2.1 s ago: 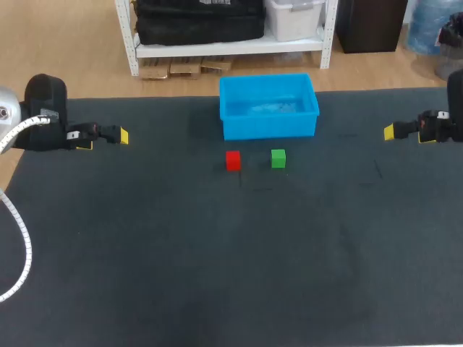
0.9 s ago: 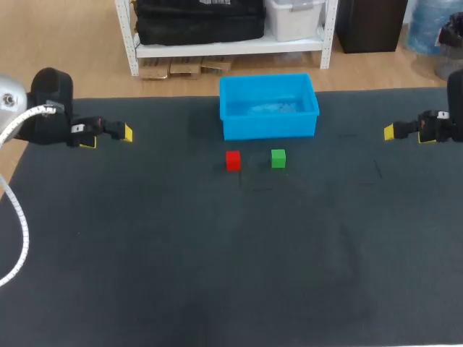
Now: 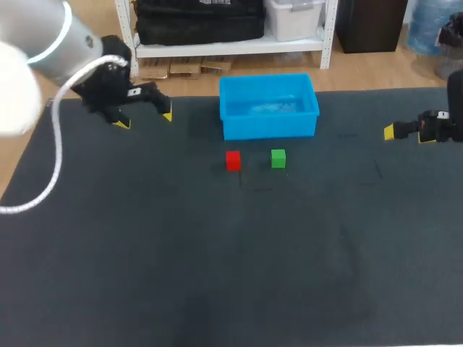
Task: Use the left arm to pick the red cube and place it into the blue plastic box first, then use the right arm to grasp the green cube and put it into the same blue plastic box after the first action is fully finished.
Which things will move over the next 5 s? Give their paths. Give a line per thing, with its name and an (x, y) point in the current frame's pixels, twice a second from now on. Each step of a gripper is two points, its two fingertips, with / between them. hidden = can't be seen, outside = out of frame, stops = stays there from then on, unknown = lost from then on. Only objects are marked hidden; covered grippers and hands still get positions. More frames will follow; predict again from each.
robot's left gripper: (128, 125)/(167, 119) (140, 118)/(181, 115) (156, 114)/(198, 114) (168, 108)/(209, 108) (185, 111)/(225, 112) (195, 118)/(235, 118) (199, 129)/(239, 129) (202, 139)/(242, 139) (209, 146)/(248, 147) (208, 154)/(247, 155) (209, 162)/(247, 163)

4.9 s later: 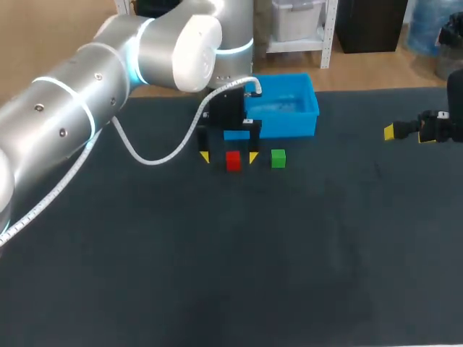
red cube: (233, 160) (233, 160) (233, 160) (233, 160) (231, 156) (228, 150) (227, 137) (225, 117) (226, 98) (230, 83) (235, 74)
robot's left gripper: (208, 160)/(246, 161) (210, 166)/(248, 166) (207, 167)/(245, 167) (209, 168)/(242, 169) (221, 168)/(233, 168) (220, 162)/(233, 163) (219, 145)/(232, 145) (216, 126)/(230, 126) (218, 108)/(231, 108) (222, 90)/(236, 92) (226, 82)/(239, 83)

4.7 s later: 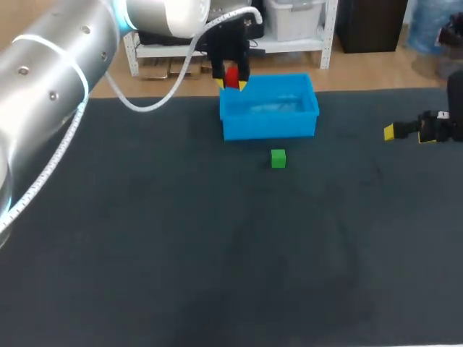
red cube: (232, 77) (237, 72) (241, 66) (245, 63) (246, 70) (244, 78) (247, 93) (252, 108) stops
robot's left gripper: (224, 86)/(237, 88) (227, 76)/(240, 78) (234, 69)/(247, 72) (238, 69)/(251, 72) (239, 75)/(251, 78) (238, 82)/(250, 84) (237, 87)/(249, 90) (227, 86)/(261, 94) (225, 92)/(260, 97) (220, 90)/(256, 94) (218, 83)/(254, 86)

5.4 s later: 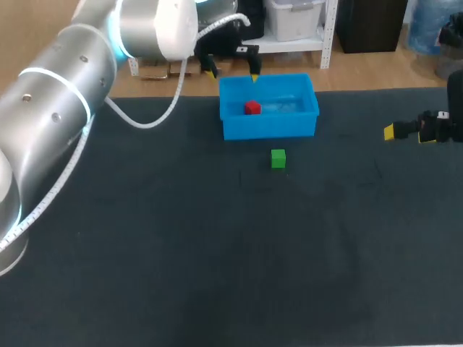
robot's left gripper: (216, 76)/(252, 79) (211, 69)/(248, 72) (206, 69)/(243, 70) (199, 75)/(235, 75) (193, 82)/(229, 81) (188, 89)/(223, 88) (185, 94)/(219, 93) (178, 105)/(211, 105) (173, 111)/(205, 112) (171, 121)/(203, 123) (170, 121)/(202, 123)

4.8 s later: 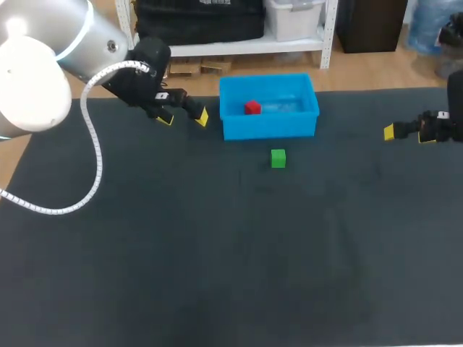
robot's right gripper: (387, 137)/(419, 139) (387, 137)/(419, 139) (365, 140)/(398, 142) (352, 131)/(387, 133) (346, 126)/(385, 126) (342, 125)/(383, 124) (329, 124)/(372, 122) (316, 124)/(358, 121) (304, 126)/(346, 121) (294, 127)/(336, 123) (284, 134)/(325, 129)

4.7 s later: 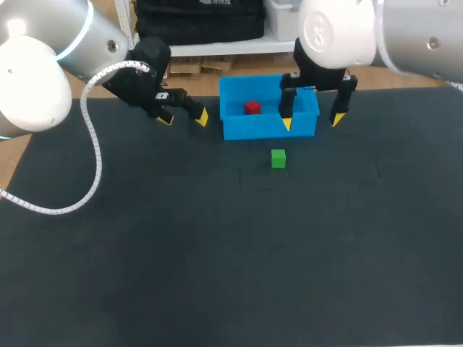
robot's right gripper: (291, 129)/(332, 125) (280, 136)/(320, 131) (267, 140)/(307, 135) (263, 141)/(302, 136) (260, 148)/(299, 143) (258, 155)/(296, 150) (259, 159)/(296, 155) (259, 162)/(296, 158) (258, 167)/(295, 163) stops

